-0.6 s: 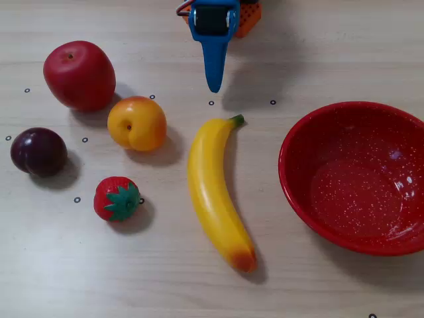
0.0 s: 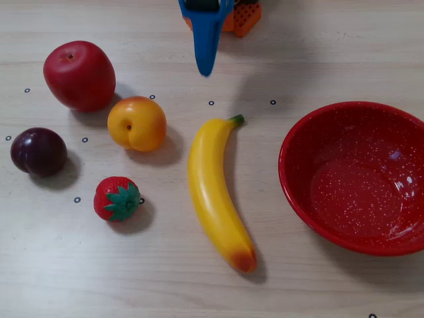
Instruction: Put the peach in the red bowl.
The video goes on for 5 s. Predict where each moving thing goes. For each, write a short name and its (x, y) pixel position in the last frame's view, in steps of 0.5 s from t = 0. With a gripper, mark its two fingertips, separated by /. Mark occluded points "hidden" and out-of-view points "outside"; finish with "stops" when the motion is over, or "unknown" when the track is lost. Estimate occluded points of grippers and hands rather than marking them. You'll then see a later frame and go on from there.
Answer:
yellow-orange peach: (136, 123) (136, 123) (136, 123) (136, 123) (136, 120) (136, 119) (132, 111) (123, 93) (113, 75) (240, 24) (290, 84)
blue gripper: (205, 75)/(207, 70) (165, 81)/(171, 63) (132, 92)/(141, 60) (132, 125)/(132, 73) (141, 149)/(129, 97) (147, 154)/(131, 101) (146, 150)/(129, 97) (133, 133)/(123, 80) (120, 115)/(117, 63) (259, 57)/(244, 15) (318, 105)/(283, 62)

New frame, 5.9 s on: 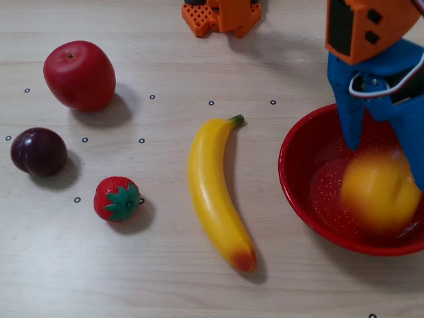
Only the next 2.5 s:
yellow-orange peach: (381, 192) (360, 164) (375, 162) (395, 183) (390, 166) (391, 171)
blue gripper: (423, 191)/(353, 148) (355, 122)/(323, 101) (248, 44)/(244, 38) (205, 51)/(207, 45) (205, 93)/(206, 87) (205, 94)/(206, 89)

